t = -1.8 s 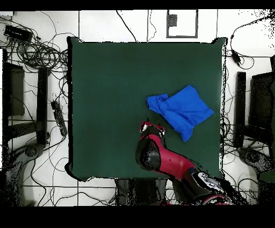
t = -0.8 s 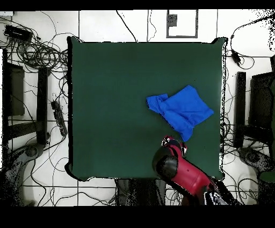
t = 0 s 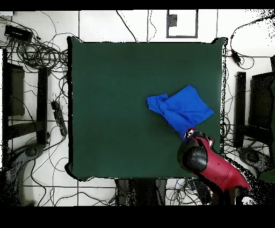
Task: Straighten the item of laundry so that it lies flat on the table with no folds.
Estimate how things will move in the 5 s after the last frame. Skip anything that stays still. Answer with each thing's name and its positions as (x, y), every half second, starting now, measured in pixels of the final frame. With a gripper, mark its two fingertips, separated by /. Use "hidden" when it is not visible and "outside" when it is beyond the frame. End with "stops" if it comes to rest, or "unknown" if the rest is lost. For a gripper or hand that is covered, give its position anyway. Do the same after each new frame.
blue cloth: (182, 110) (182, 110) (182, 110) (182, 110) (182, 109) (183, 107) (185, 105) (188, 106) (202, 108) (213, 110) (214, 110)
gripper: (199, 127)/(207, 132) (209, 118)/(217, 122) (202, 113)/(209, 117) (192, 111)/(199, 114) (194, 106)/(202, 109) (196, 96)/(203, 98) (201, 94)/(201, 94) (203, 98)/(203, 98) (222, 105)/(222, 105) (239, 104)/(239, 104) (226, 104)/(234, 107)

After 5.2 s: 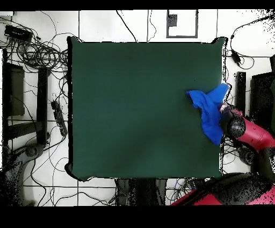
gripper: (226, 104)/(233, 107) (224, 105)/(230, 110) (224, 107)/(230, 113) (214, 112)/(220, 118) (213, 112)/(218, 118) (215, 111)/(219, 118) (216, 111)/(219, 118) (216, 111)/(219, 118) (216, 111)/(219, 118) (214, 110)/(217, 116) (211, 107)/(214, 114)

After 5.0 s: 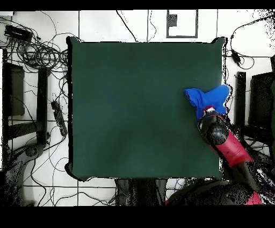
blue cloth: (210, 109) (210, 109) (210, 109) (209, 109) (204, 110) (188, 112) (187, 112) (187, 112) (188, 112) (189, 112) (192, 112)
gripper: (211, 107)/(214, 114) (212, 107)/(214, 114) (212, 107)/(214, 114) (212, 107)/(214, 114) (195, 106)/(197, 114) (177, 110)/(179, 117) (178, 110)/(180, 117) (178, 110)/(181, 117) (180, 110)/(184, 116) (183, 109)/(188, 115) (190, 109)/(196, 114)

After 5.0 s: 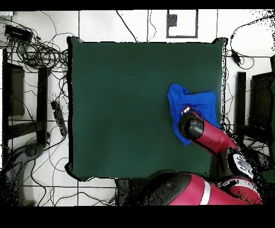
blue cloth: (192, 112) (198, 113) (209, 116) (215, 121) (216, 126) (217, 128) (217, 128) (217, 128) (217, 127) (216, 126) (210, 123)
gripper: (190, 109)/(196, 114) (199, 108)/(205, 113) (218, 113)/(218, 113) (225, 122)/(225, 122) (225, 125)/(229, 131) (224, 129)/(228, 136) (223, 130)/(227, 136) (223, 131)/(223, 131) (223, 131)/(223, 131) (223, 130)/(223, 130) (203, 121)/(203, 121)

